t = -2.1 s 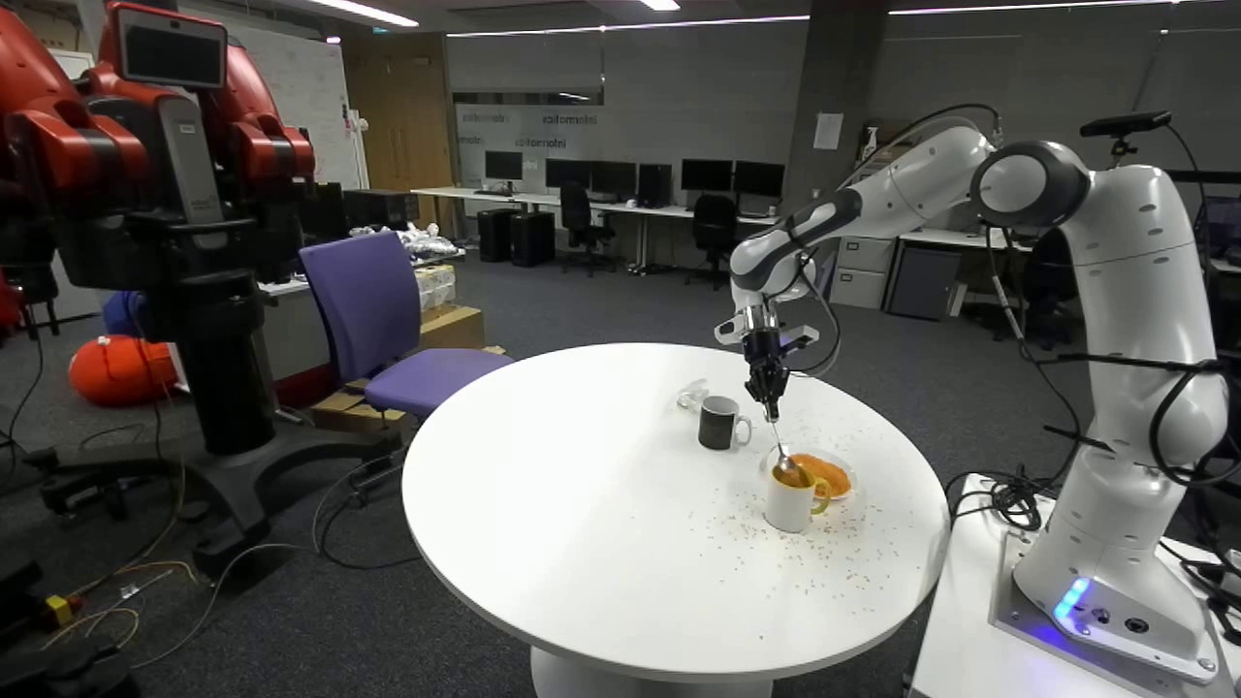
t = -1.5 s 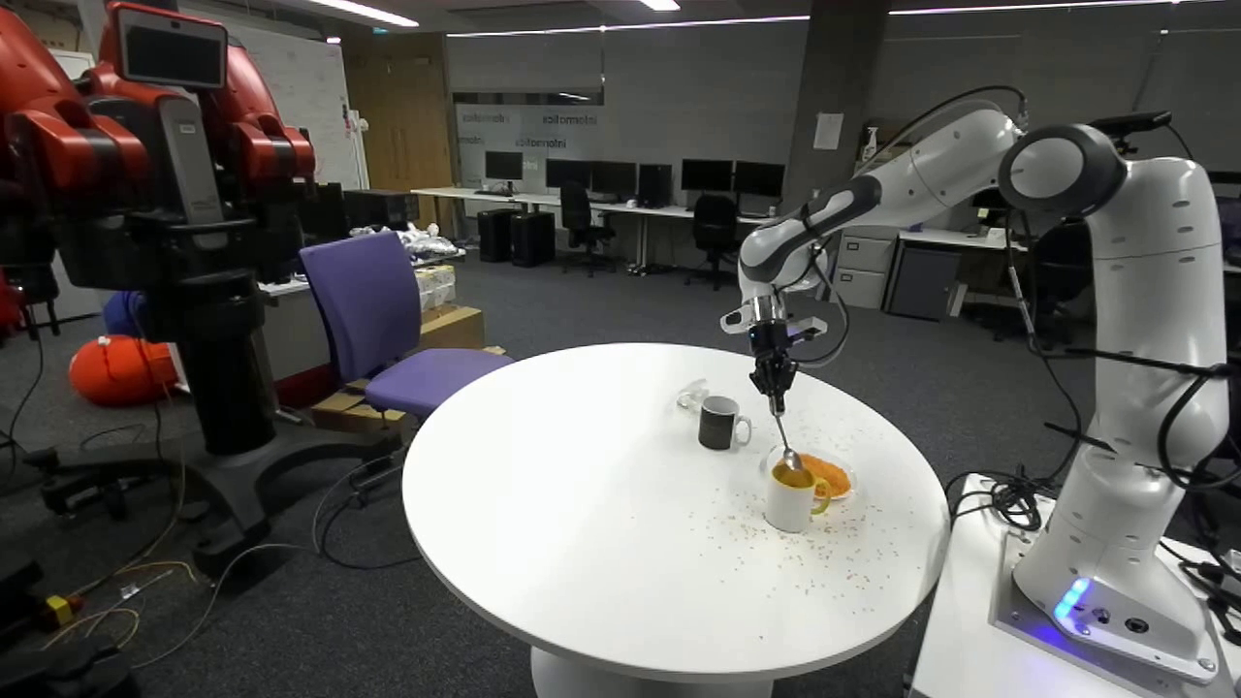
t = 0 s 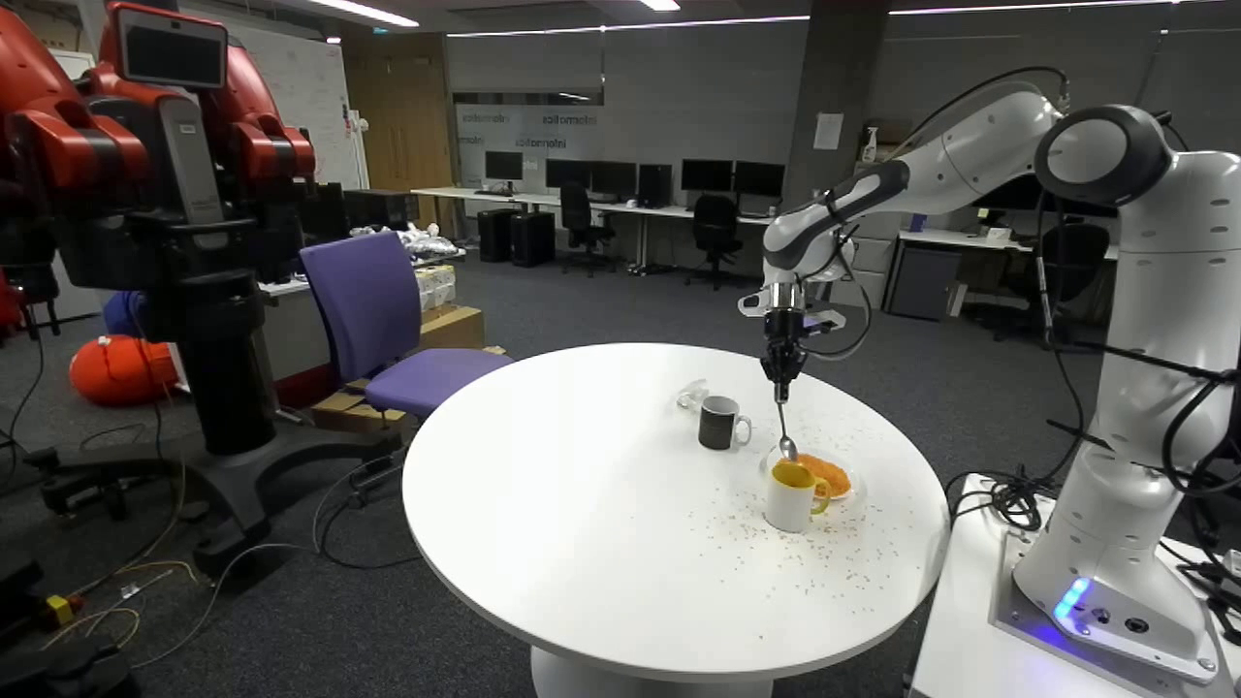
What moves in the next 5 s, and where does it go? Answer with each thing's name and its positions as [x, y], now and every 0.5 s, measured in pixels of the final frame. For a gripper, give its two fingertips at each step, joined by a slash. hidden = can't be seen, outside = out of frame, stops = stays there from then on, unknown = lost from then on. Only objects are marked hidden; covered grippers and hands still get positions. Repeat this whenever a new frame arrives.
metal spoon: [785, 430] [773, 404] [787, 392] [804, 405] [826, 419] [840, 434] [841, 444] [835, 447] [829, 448] stops
gripper: [781, 403]/[782, 403] [775, 380]/[776, 380] [794, 369]/[794, 369] [809, 383]/[810, 383] [830, 394]/[830, 394] [843, 412]/[843, 411] [842, 421]/[842, 421] [834, 423]/[834, 423] [827, 427]/[827, 426] stops

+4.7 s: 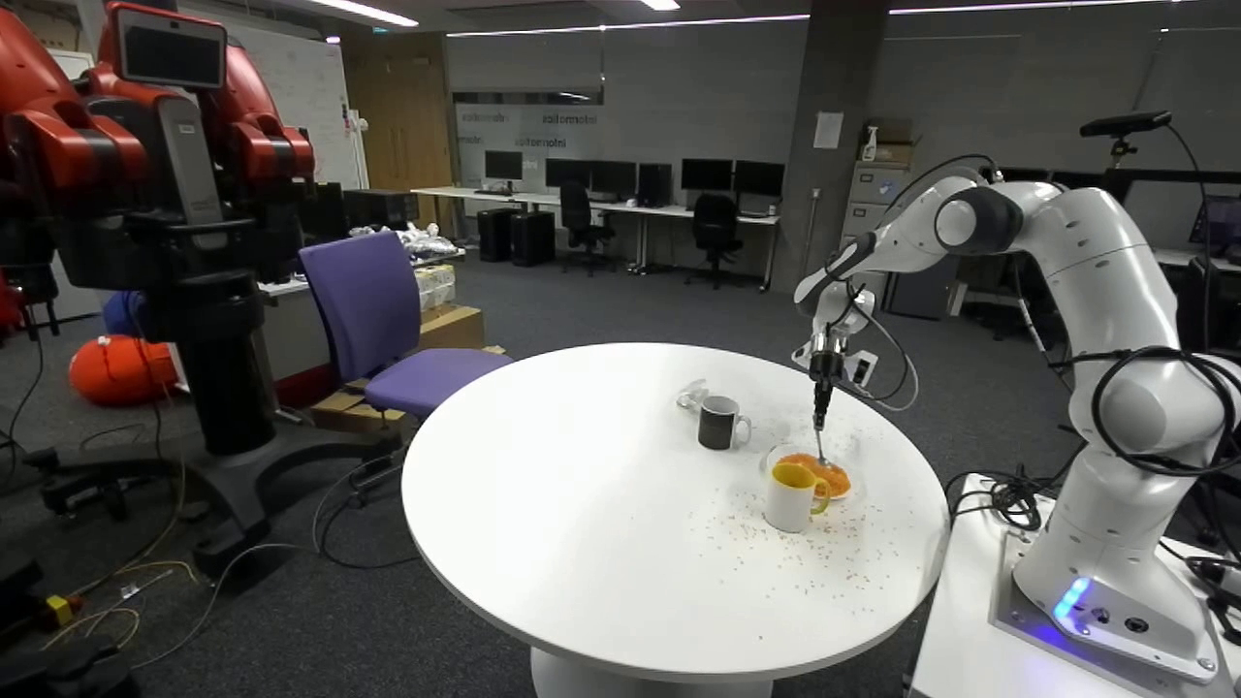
metal spoon: [820, 450] [819, 451] [817, 451] [815, 452] [813, 452] [813, 446] [807, 434] [803, 423] [791, 423] [784, 428] [779, 431]
gripper: [820, 430]/[820, 430] [823, 433]/[823, 433] [820, 434]/[820, 433] [811, 437]/[812, 436] [812, 438]/[813, 437] [814, 427]/[815, 426] [809, 416]/[810, 415] [804, 406]/[805, 406] [790, 404]/[790, 403] [780, 407]/[781, 406] [773, 412]/[774, 411]

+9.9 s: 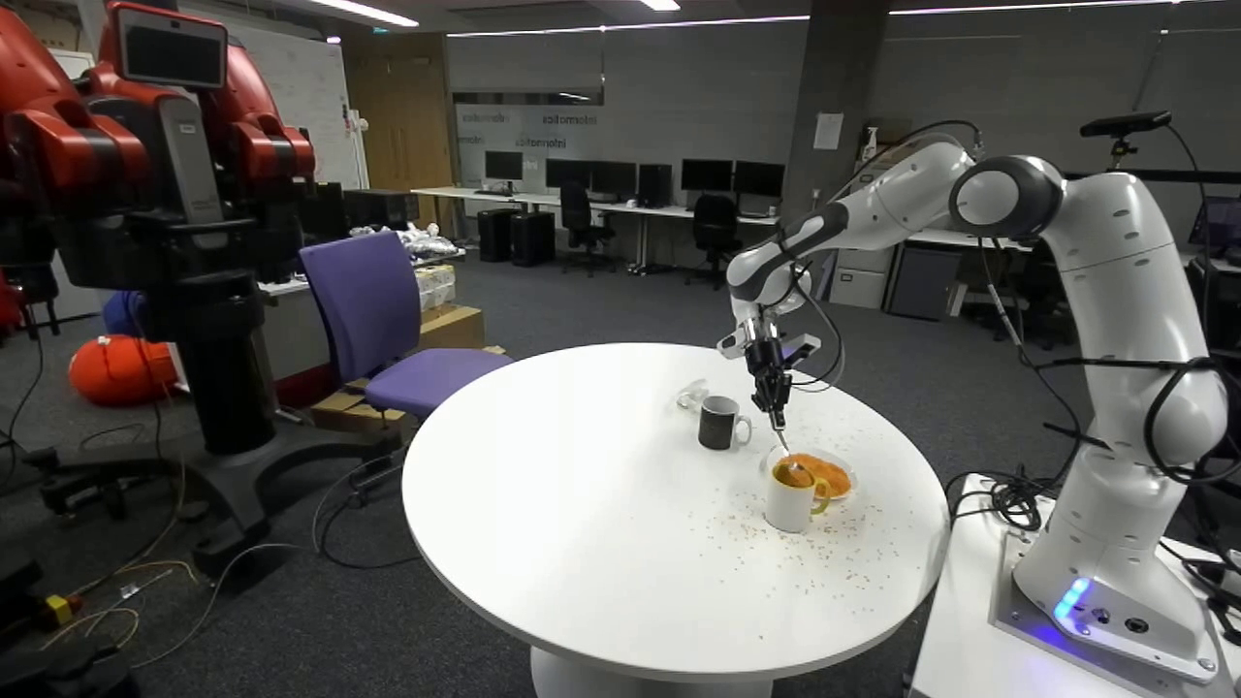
metal spoon: [787, 454] [787, 452] [782, 448] [787, 439] [793, 429] [801, 415] [809, 399] [817, 397] [828, 409] [834, 422] [833, 433]
gripper: [780, 431]/[781, 431] [780, 429]/[781, 429] [774, 422]/[775, 422] [773, 417]/[774, 417] [785, 401]/[786, 401] [794, 390]/[795, 390] [809, 371]/[809, 371] [822, 371]/[822, 371] [838, 388]/[838, 387] [843, 402]/[843, 402] [841, 411]/[841, 411]

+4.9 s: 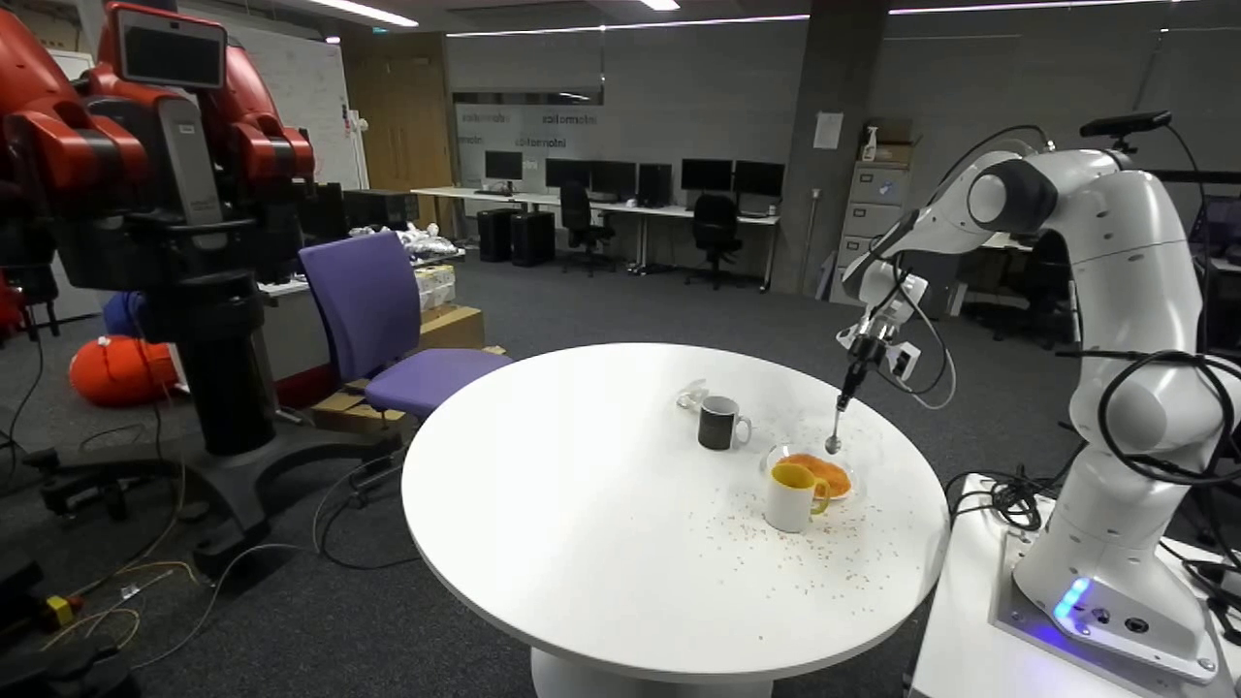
metal spoon: [834, 432] [825, 438] [816, 444] [807, 448] stops
gripper: [841, 410]/[842, 410] [837, 417]/[837, 417] [823, 424]/[823, 423] [815, 427]/[815, 427] [813, 429]/[813, 428] [811, 435]/[812, 432] [808, 438]/[813, 425] [807, 437]/[813, 419] [804, 433]/[812, 414] [807, 436]/[814, 417] [815, 438]/[819, 418]

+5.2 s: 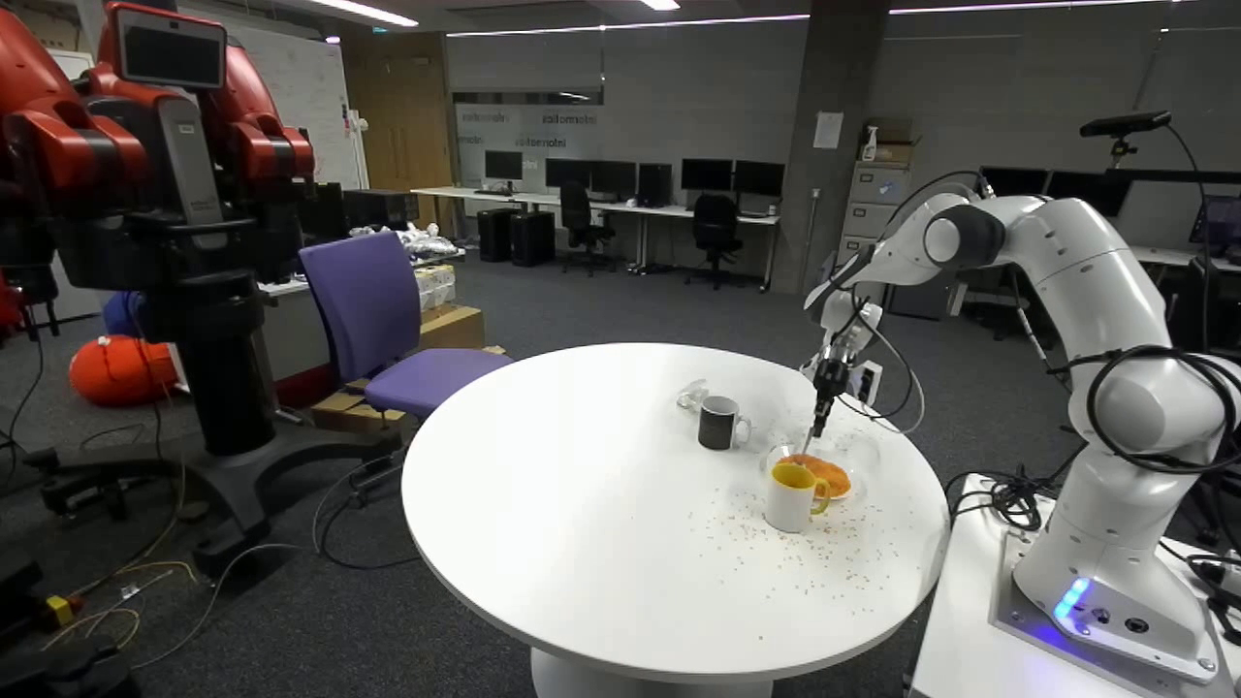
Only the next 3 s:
gripper: [817, 437]/[820, 417] [824, 439]/[824, 419] [833, 439]/[829, 420] [839, 438]/[834, 420] [833, 423]/[827, 406] [826, 390]/[818, 378] [842, 360]/[827, 359]

